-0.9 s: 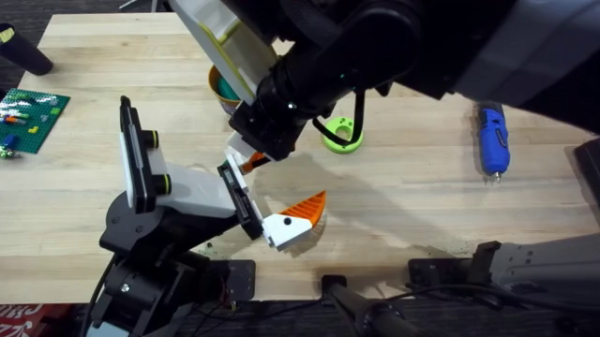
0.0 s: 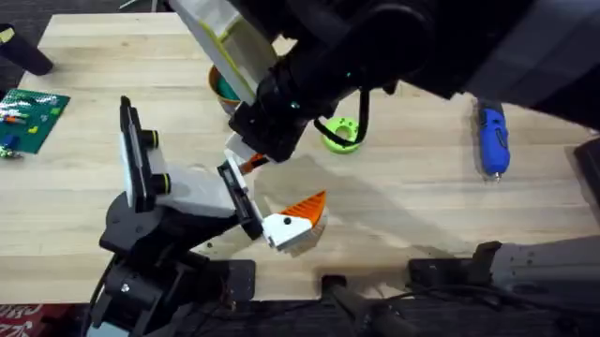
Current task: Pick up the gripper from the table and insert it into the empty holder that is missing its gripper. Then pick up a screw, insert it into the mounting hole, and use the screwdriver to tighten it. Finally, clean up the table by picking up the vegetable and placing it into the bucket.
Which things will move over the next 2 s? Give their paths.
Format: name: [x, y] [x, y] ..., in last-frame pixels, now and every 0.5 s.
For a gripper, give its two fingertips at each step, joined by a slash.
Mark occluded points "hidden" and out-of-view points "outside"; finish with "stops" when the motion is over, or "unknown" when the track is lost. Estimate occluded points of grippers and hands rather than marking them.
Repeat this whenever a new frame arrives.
right gripper: [242, 171]/[238, 154] [242, 171]/[238, 154] [241, 173]/[238, 158] [247, 169]/[241, 154] [253, 165]/[244, 150]

